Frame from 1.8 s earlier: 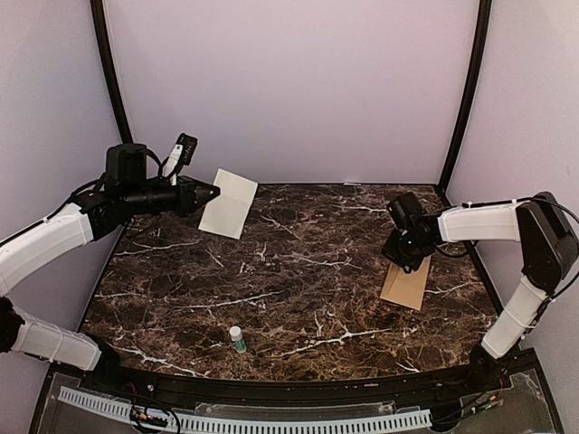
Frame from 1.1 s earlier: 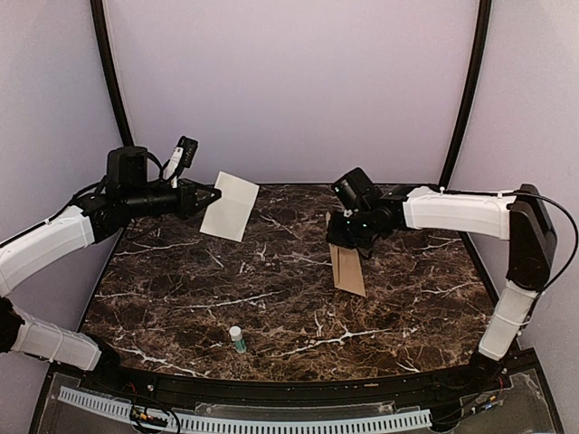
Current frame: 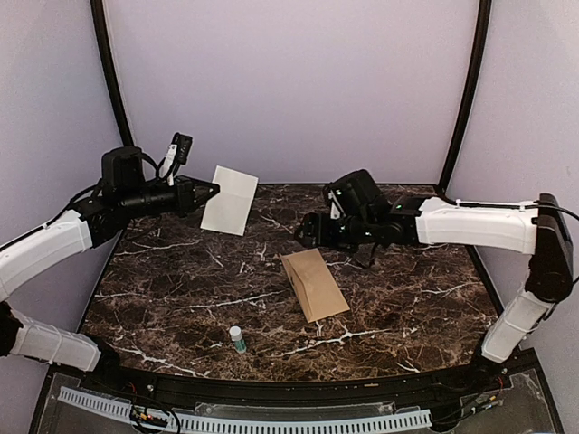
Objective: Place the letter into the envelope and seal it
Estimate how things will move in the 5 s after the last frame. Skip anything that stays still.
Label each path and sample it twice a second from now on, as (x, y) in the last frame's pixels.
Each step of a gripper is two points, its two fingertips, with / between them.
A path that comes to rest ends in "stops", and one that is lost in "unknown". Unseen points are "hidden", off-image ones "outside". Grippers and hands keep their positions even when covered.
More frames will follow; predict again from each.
white folded letter: (230, 201) (270, 223) (295, 244) (294, 257) (295, 261) (303, 201) (299, 164) (291, 145) (290, 150) (297, 197) (299, 231)
robot's left gripper: (218, 188)/(218, 189) (257, 190)/(257, 191) (290, 234)/(290, 234) (289, 239)/(289, 240) (289, 239)/(289, 241) (255, 204)/(268, 216) (268, 170)/(267, 175) (275, 159)/(269, 161) (277, 161)/(277, 161) (282, 195)/(283, 195) (282, 238)/(282, 239)
robot's right gripper: (296, 235)/(326, 241) (323, 186)/(342, 190) (310, 184)/(317, 178) (299, 224)/(301, 222) (294, 239)/(294, 239) (319, 186)/(319, 186) (317, 133)/(317, 133) (313, 130)/(313, 130) (310, 135)/(312, 135) (322, 157)/(341, 153) (307, 210)/(313, 204)

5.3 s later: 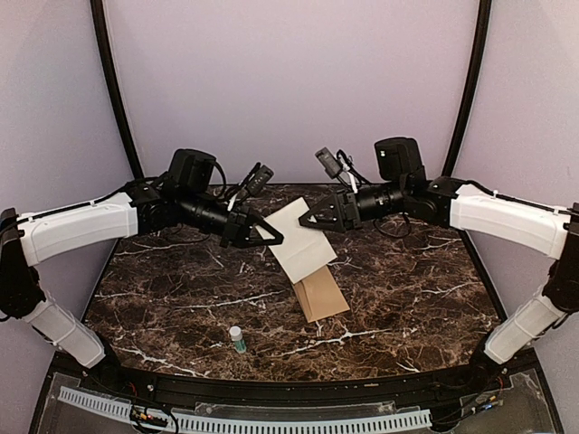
white folded letter: (297, 241) (296, 220) (296, 211) (296, 204) (294, 206) (294, 211) (321, 251) (317, 272) (307, 277) (293, 279) (280, 286)
robot's left gripper: (282, 240)/(282, 240) (283, 226)/(286, 233) (279, 210)/(280, 212) (281, 207)/(280, 209) (283, 208)/(283, 208) (284, 212)/(284, 212) (316, 251)/(316, 251) (310, 271)/(311, 271) (301, 274)/(302, 273) (285, 277)/(286, 277) (270, 285)/(270, 284)
robot's right gripper: (300, 223)/(303, 220) (301, 203)/(301, 203) (304, 193)/(304, 193) (305, 187)/(305, 187) (303, 187)/(303, 187) (319, 188)/(330, 189) (348, 226)/(370, 231) (338, 266)/(358, 267) (321, 291)/(335, 290) (318, 298)/(332, 297) (316, 295)/(330, 295)

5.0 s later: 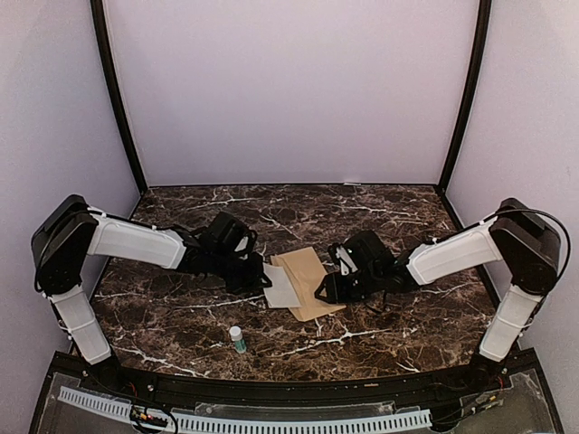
robot's left gripper: (270, 285)/(270, 284) (272, 284)/(273, 283) (270, 290)/(270, 290) (271, 291)/(272, 290) (275, 288)/(276, 287) (284, 285)/(285, 284) (281, 285)/(289, 279) (275, 284)/(285, 278) (276, 281)/(279, 279) (276, 284)/(278, 283) (279, 286)/(280, 285)

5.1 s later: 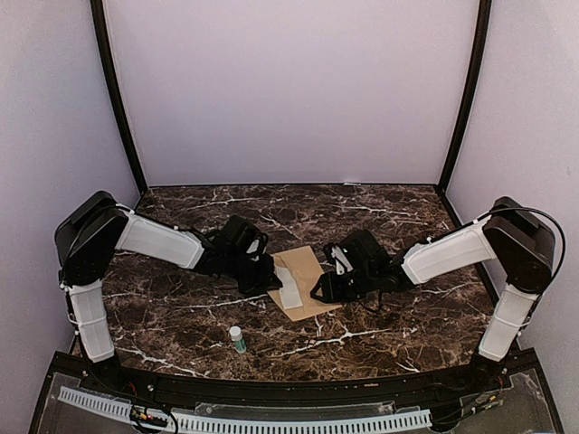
white folded letter: (287, 288) (289, 288) (290, 288) (290, 288) (291, 288) (295, 287) (301, 286) (298, 286) (292, 286) stops
brown envelope: (302, 283) (304, 284) (305, 284) (305, 284) (304, 285) (304, 284) (306, 283) (298, 284) (290, 285) stops
robot's left gripper: (281, 286)/(281, 286) (284, 287)/(284, 286) (284, 287)/(285, 287) (284, 287)/(285, 287) (285, 287)/(286, 287) (292, 288)/(292, 287) (295, 286)/(296, 286) (288, 286)/(298, 281) (276, 285)/(293, 278) (275, 285)/(294, 279) (282, 284)/(301, 278)
robot's right gripper: (311, 295)/(324, 295) (313, 286)/(329, 286) (320, 278)/(338, 278) (317, 279)/(334, 280) (313, 281)/(329, 282) (312, 281)/(328, 282) (312, 281)/(328, 282) (313, 280)/(328, 282) (312, 279)/(327, 281) (310, 279)/(325, 281) (304, 284)/(319, 285)

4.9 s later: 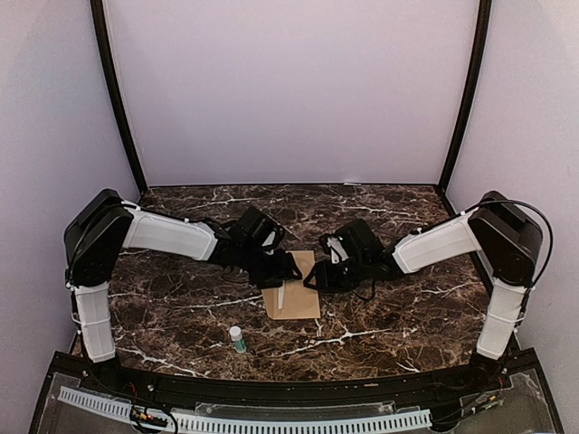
robot's left gripper: (282, 284)/(301, 277) (275, 283)/(295, 278) (276, 284)/(296, 279) (280, 284)/(299, 279) (281, 282)/(301, 278) (282, 242)/(304, 237) (246, 245)/(264, 240) (222, 273)/(240, 269) (185, 235)/(209, 232) (175, 224)/(201, 223) (176, 226)/(201, 224)
robot's right gripper: (305, 284)/(319, 285) (304, 284)/(318, 285) (303, 283)/(317, 285) (303, 283)/(317, 284) (303, 282)/(317, 284) (309, 268)/(326, 270) (313, 265)/(329, 268) (307, 263)/(324, 263) (243, 310)/(262, 292) (225, 349)/(243, 328) (228, 345)/(243, 328)

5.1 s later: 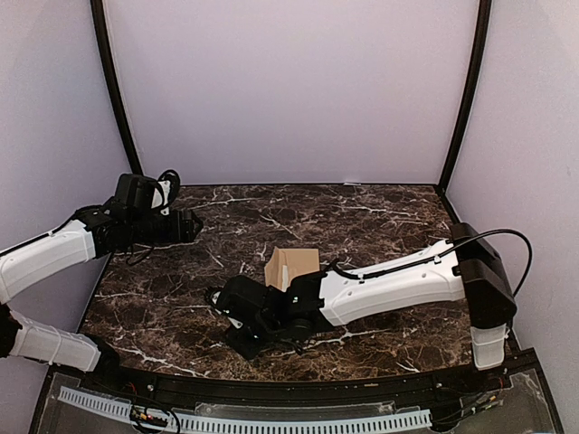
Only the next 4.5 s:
green and white glue stick: hidden hidden (238, 341) (238, 341) (236, 342) (252, 298) (272, 246) (268, 249) stops
robot's left gripper: (176, 226)/(201, 224) (177, 227)/(202, 226) (178, 228)/(203, 227) (178, 229)/(203, 228) (178, 229)/(203, 228) (190, 228)/(210, 230) (249, 246)/(258, 267) (267, 255)/(271, 267) (268, 260)/(271, 268) (271, 260)/(274, 268)
robot's right gripper: (228, 343)/(242, 329) (233, 344)/(245, 331) (229, 337)/(242, 326) (229, 337)/(240, 328) (231, 333)/(237, 328) (257, 283)/(264, 279) (280, 232)/(286, 230) (269, 241)/(274, 238) (269, 243)/(273, 241) (275, 243)/(279, 241)

